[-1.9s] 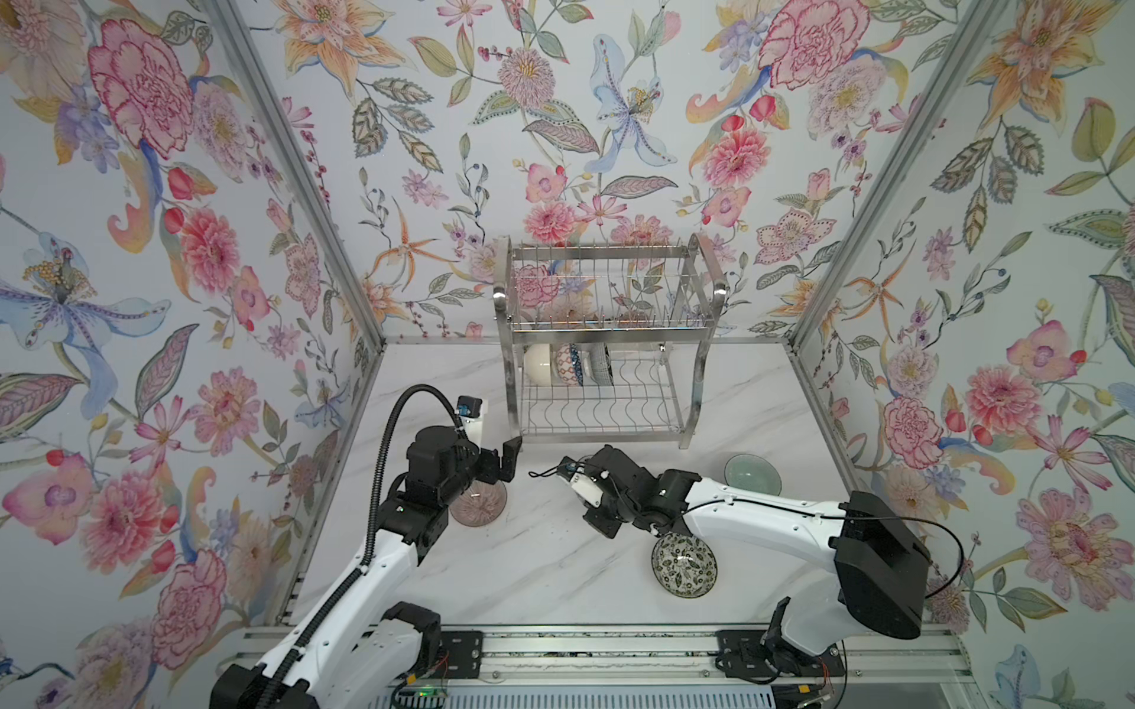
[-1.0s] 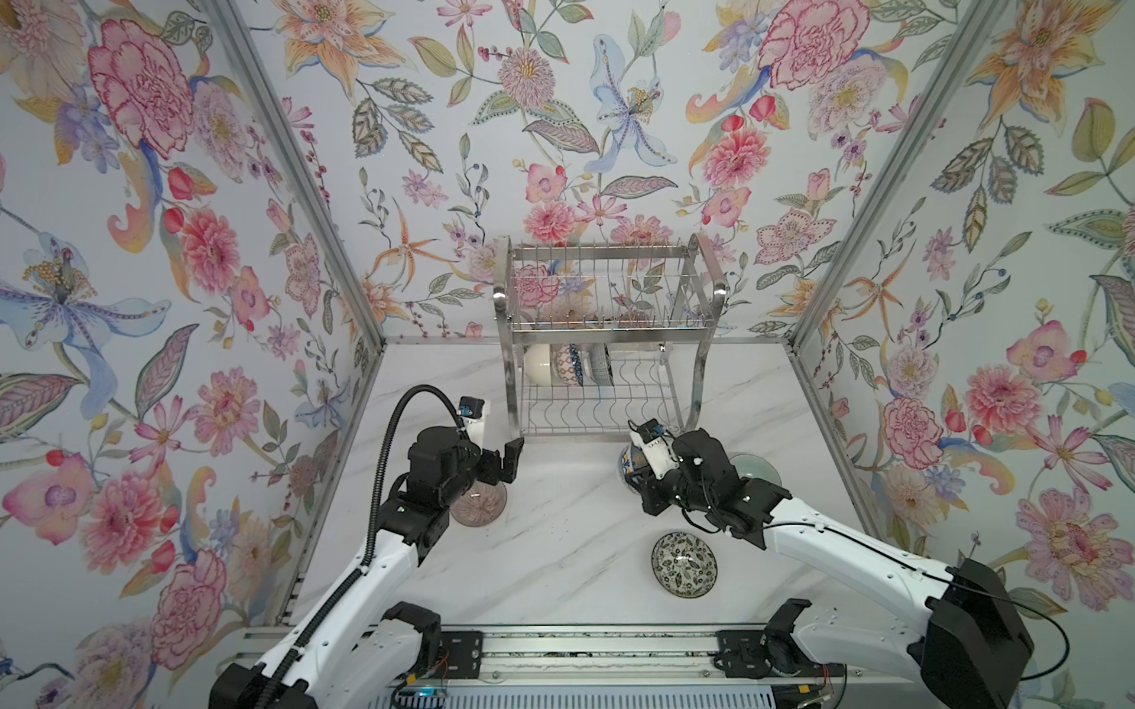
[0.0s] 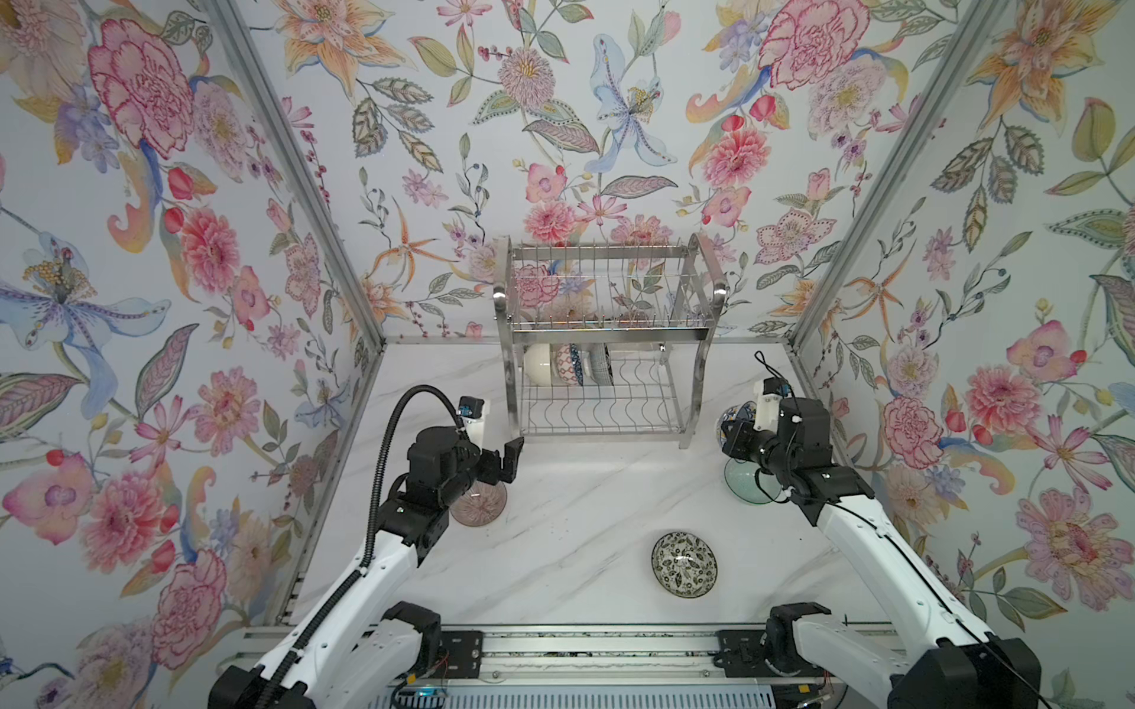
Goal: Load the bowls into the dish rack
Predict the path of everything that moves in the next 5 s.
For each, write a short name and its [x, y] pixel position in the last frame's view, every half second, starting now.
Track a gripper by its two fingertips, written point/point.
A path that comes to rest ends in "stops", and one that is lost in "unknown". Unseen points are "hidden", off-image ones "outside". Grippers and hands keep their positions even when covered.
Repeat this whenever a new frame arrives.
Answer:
blue and yellow patterned bowl: [738, 427] [759, 402] [727, 374] [697, 360] [681, 357] [670, 358] [657, 360] [648, 361] stops
robot's left gripper: [478, 428]/[522, 440] [477, 430]/[522, 442] [451, 429]/[498, 435] [448, 429]/[494, 434] [488, 426]/[525, 443] [499, 431]/[533, 450] stops
robot's right gripper: [724, 425]/[725, 425] [747, 393]/[749, 394] [720, 360]/[721, 361] [695, 344]/[695, 344] [687, 342]/[687, 343] [677, 343]/[677, 344] [663, 347]/[663, 348] [655, 350]/[655, 350] [649, 350]/[650, 350] stops

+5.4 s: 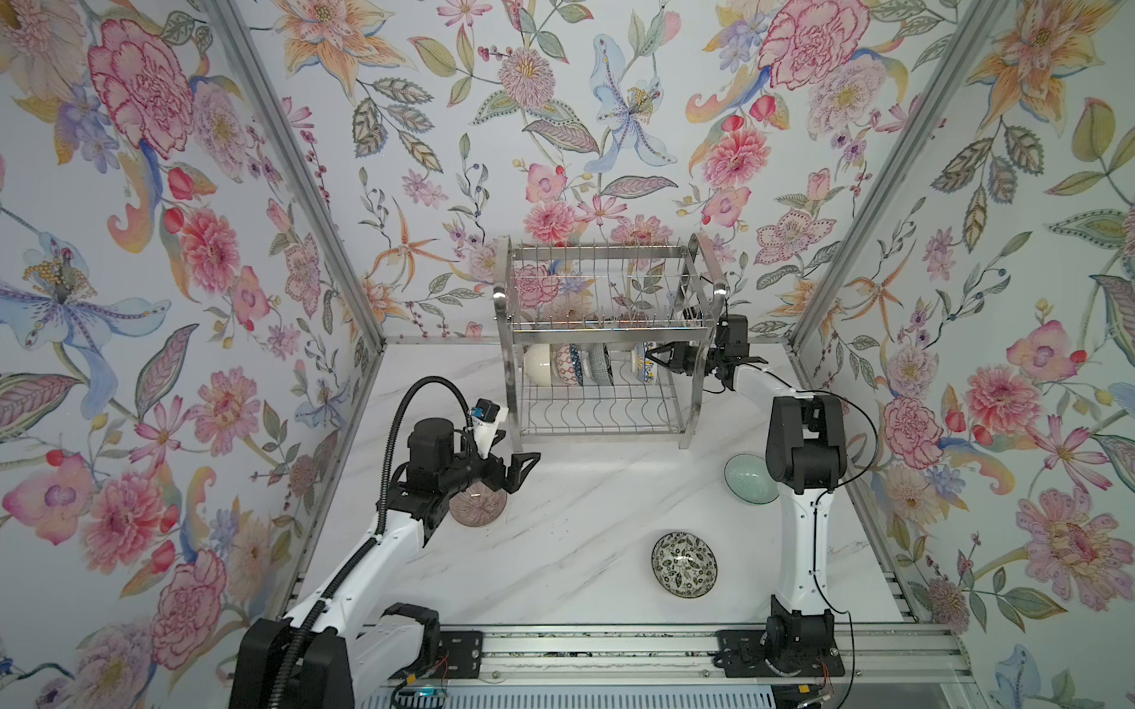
robot's left gripper: [506, 434]/[539, 456] [506, 434]/[539, 456] [503, 432]/[537, 454] [496, 427]/[533, 449] [476, 419]/[519, 438] [465, 424]/[510, 437] stops
robot's right gripper: [646, 354]/[647, 355] [642, 358]/[645, 359] [644, 355]/[650, 359] [659, 356]/[666, 363] [698, 353]/[707, 363] [746, 378]/[758, 396] [740, 428]/[757, 447] [745, 436]/[759, 455] [737, 440]/[750, 459] [735, 448]/[746, 464] [735, 455]/[743, 468]

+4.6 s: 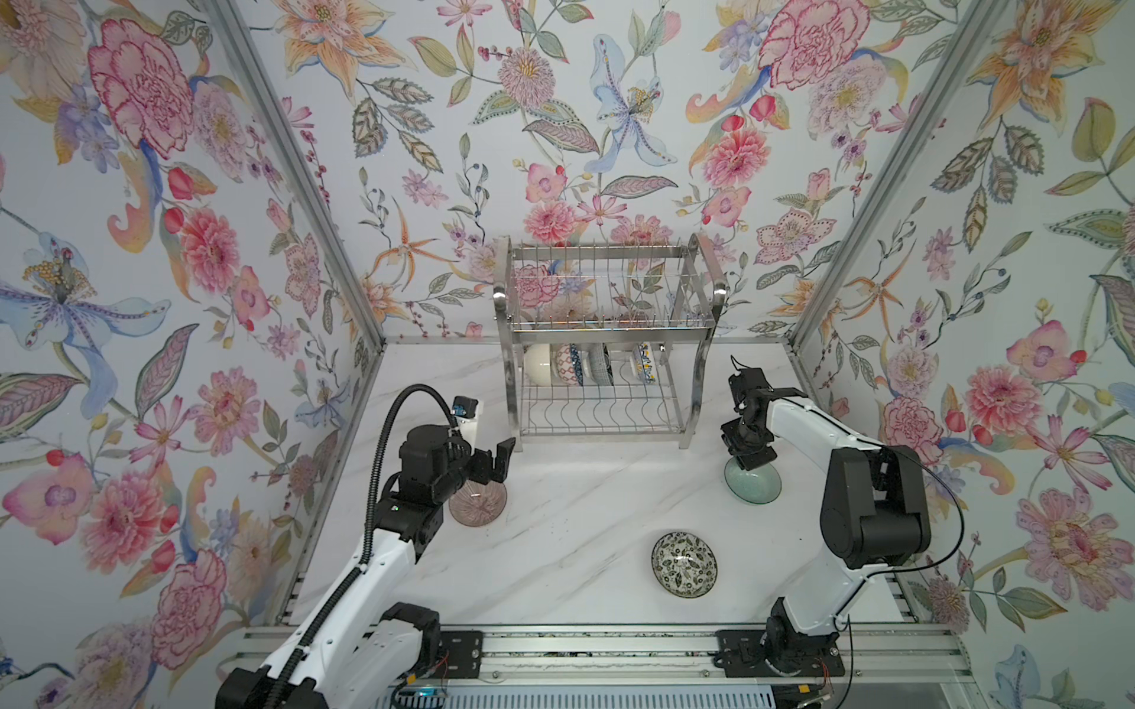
robot's left gripper: [470, 427]/[514, 441] [470, 427]/[514, 440] [470, 426]/[514, 440] [507, 432]/[543, 457] [522, 440]/[555, 469] [524, 444]/[557, 473] stops
robot's right gripper: [735, 451]/[744, 466] [735, 457]/[742, 469] [742, 460]/[745, 466] [753, 445]/[755, 450] [758, 432]/[761, 436] [745, 438]/[756, 453] [736, 448]/[749, 466] [734, 457]/[742, 468] [744, 457]/[746, 460] [753, 455]/[755, 457] [747, 466]/[749, 467]

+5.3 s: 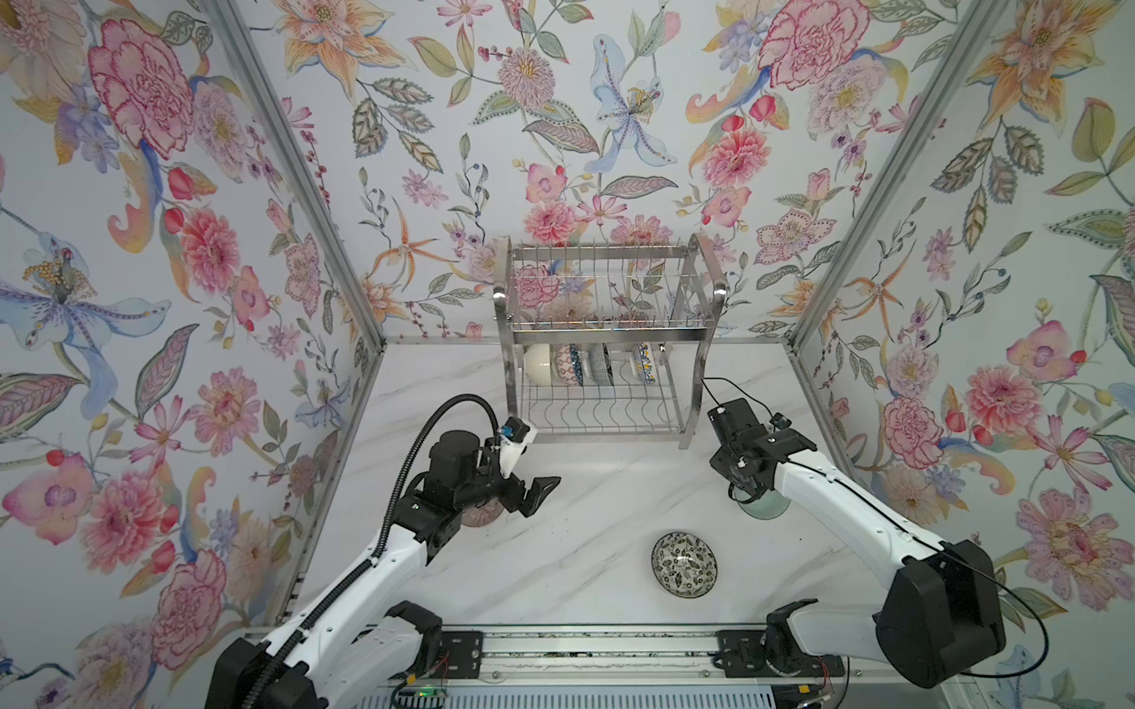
pale green bowl: [763, 493] [734, 486] hidden [603, 438] [587, 425] [573, 422] [553, 410] [544, 403] stops
robot's left gripper: [527, 449]/[559, 480] [524, 448]/[557, 479] [504, 439]/[543, 466] [499, 438]/[539, 463] [496, 437]/[538, 461] [496, 437]/[538, 461] [506, 440]/[545, 468] [518, 445]/[552, 478] [529, 452]/[559, 486] [506, 435]/[540, 460] [503, 434]/[539, 458]
robot's right gripper: [737, 469]/[739, 471] [685, 464]/[688, 465] [620, 463]/[622, 463] [583, 449]/[586, 448] [563, 428]/[565, 428] [556, 419]/[557, 419] [550, 401]/[551, 402] [545, 394]/[546, 395] [542, 387]/[542, 388] stops

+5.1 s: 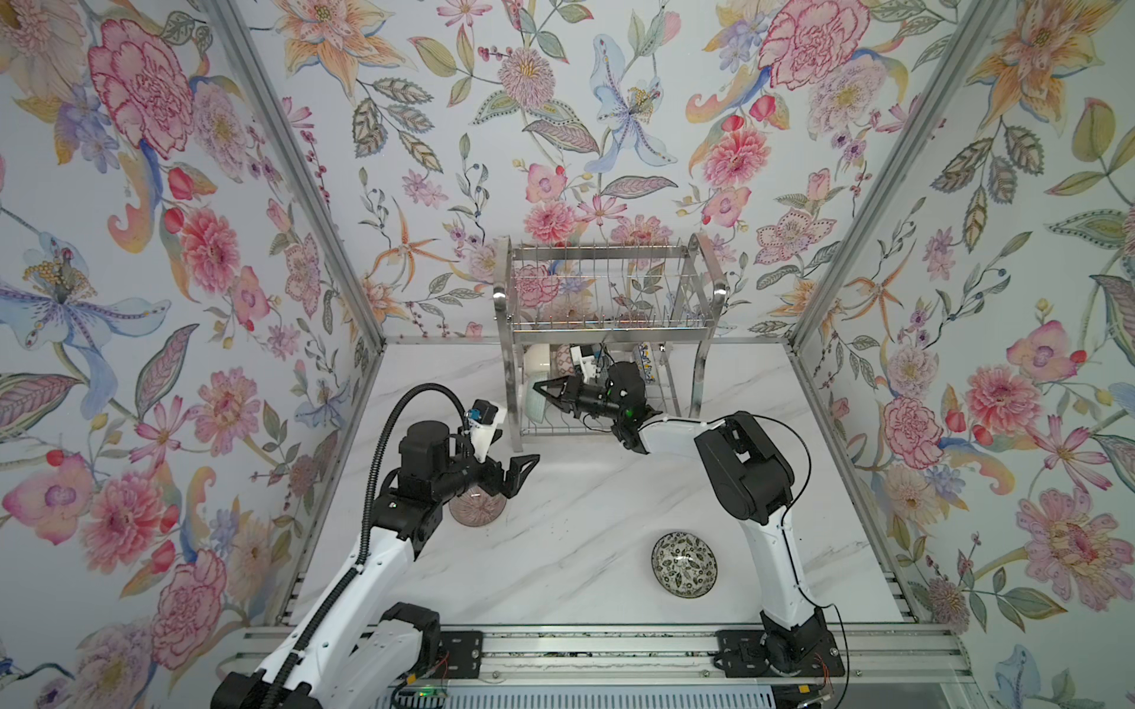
robot's left gripper: [502, 433]/[538, 457] [501, 433]/[537, 457] [501, 432]/[537, 457] [501, 432]/[537, 457] [501, 432]/[537, 457] [497, 430]/[535, 454] [492, 428]/[531, 450] [464, 422]/[510, 433] [443, 423]/[490, 420] [427, 464]/[465, 450] [441, 495]/[468, 482]
robot's right gripper: [535, 386]/[535, 387] [533, 392]/[534, 393] [533, 392]/[533, 393] [534, 394]/[534, 395] [537, 395]/[538, 396] [537, 397]/[540, 400] [533, 393]/[539, 399] [544, 395]/[554, 403] [562, 411]/[574, 413] [563, 430]/[578, 425] [566, 431]/[581, 424]

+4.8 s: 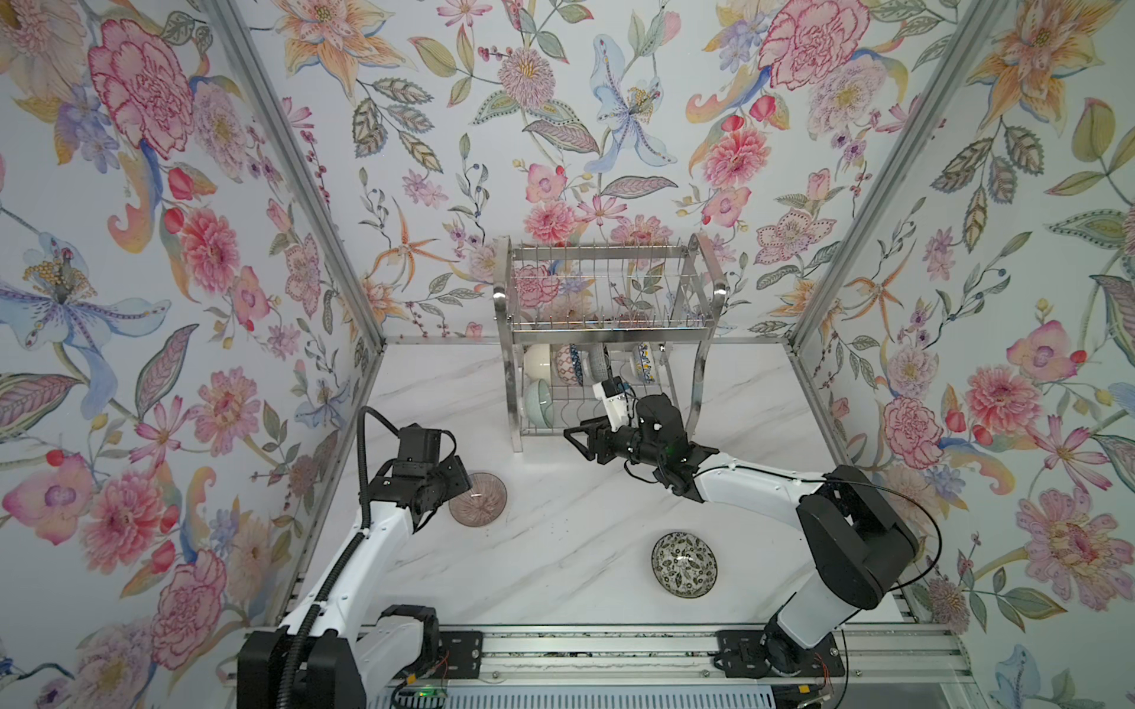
pink bowl: [477, 498] [477, 498] [491, 496] [514, 500] [537, 507] [546, 509] stops
robot's left gripper: [435, 487]/[463, 473] [445, 501]/[468, 490] [464, 504]/[475, 501] [488, 505]/[492, 504] [514, 512]/[518, 511] [517, 502]/[535, 500] [488, 483]/[522, 474] [480, 486]/[513, 471] [477, 485]/[511, 470] [456, 494]/[494, 476] [451, 495]/[490, 476]
robot's right gripper: [565, 433]/[580, 426] [566, 431]/[581, 423] [569, 428]/[585, 421] [574, 424]/[590, 416] [581, 431]/[598, 421] [569, 477]/[581, 456] [562, 522]/[565, 494] [561, 546]/[558, 517] [556, 550]/[552, 525] [557, 548]/[554, 529] [552, 541]/[550, 529]

